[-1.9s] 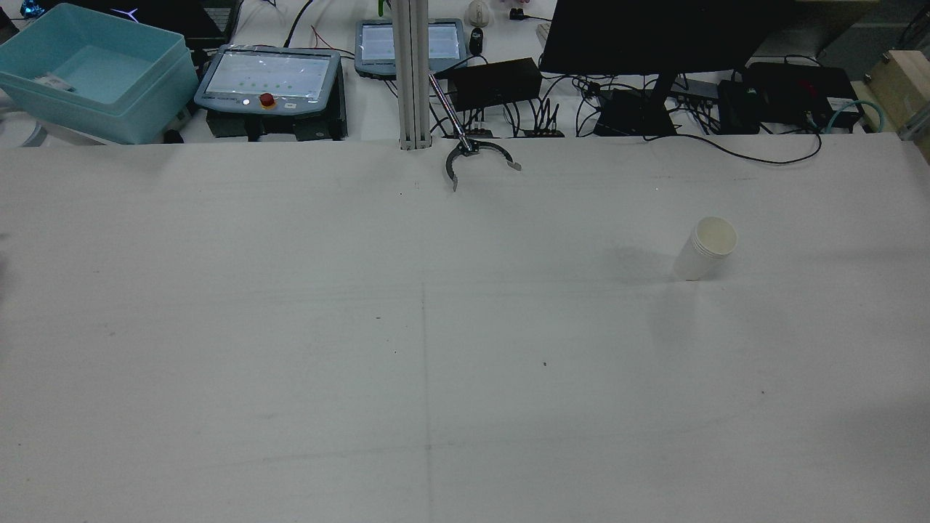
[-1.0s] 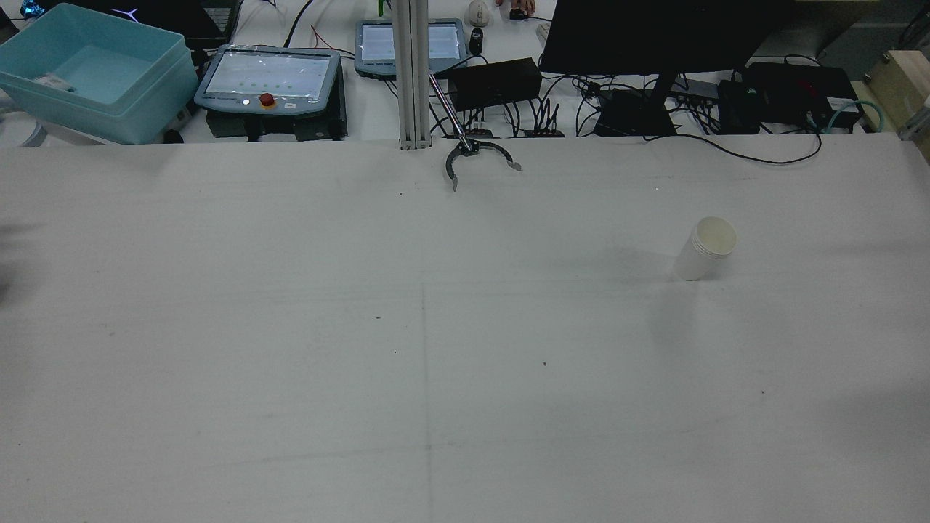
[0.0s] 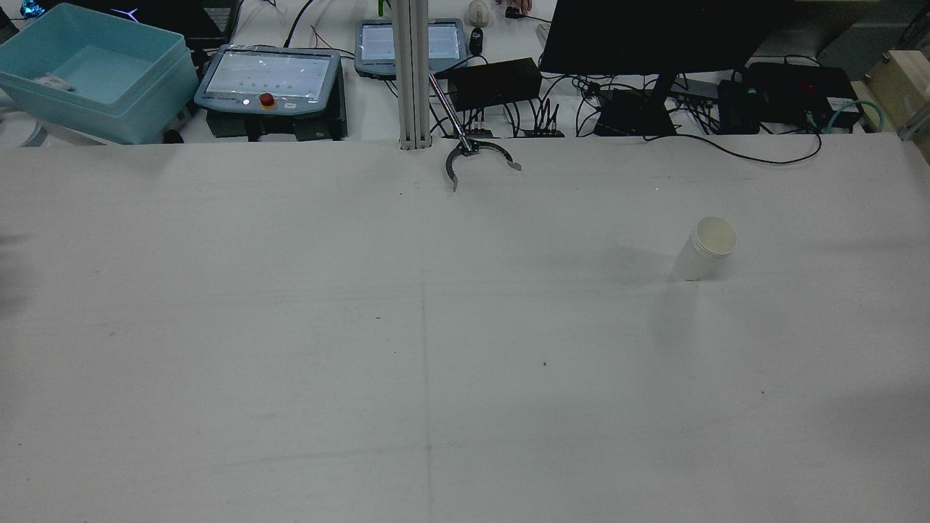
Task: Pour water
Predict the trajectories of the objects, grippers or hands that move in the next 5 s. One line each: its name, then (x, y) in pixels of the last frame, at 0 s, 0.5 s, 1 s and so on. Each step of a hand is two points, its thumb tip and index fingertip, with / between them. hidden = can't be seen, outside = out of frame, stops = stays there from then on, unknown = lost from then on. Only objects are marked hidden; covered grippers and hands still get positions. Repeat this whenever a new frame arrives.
right robot hand: outside outside (853, 137)/(856, 62) (800, 172)/(802, 100) (760, 196)/(764, 109) (743, 241)/(755, 150) (744, 250)/(750, 173) (719, 252)/(721, 177) (701, 264)/(701, 191) (678, 273)/(672, 211) (679, 270)/(667, 239)

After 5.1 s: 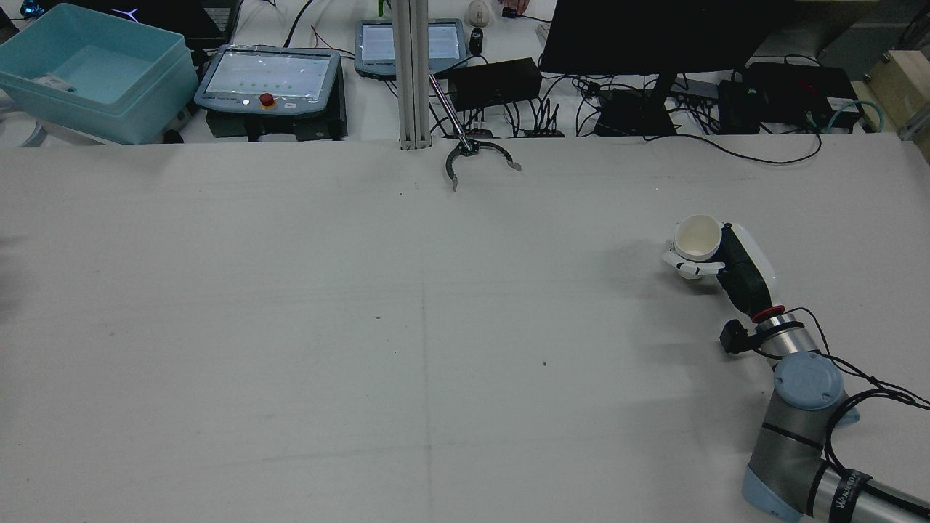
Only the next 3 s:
white paper cup: (693, 247) (715, 185) (699, 146) (682, 106) (599, 126) (527, 214) (480, 272)
beige cup: hidden hidden hidden (355, 289) (398, 318) (418, 328) (427, 327)
left robot hand: outside outside outside (373, 321)/(385, 275) (417, 352)/(428, 301) (436, 363)/(448, 310) (445, 362)/(456, 308)
right robot hand: (680, 269)/(667, 245) (697, 206)/(687, 182) (689, 177)/(669, 141) (682, 147)/(651, 99) (603, 174)/(569, 95) (545, 255)/(502, 170) (507, 304)/(459, 232)

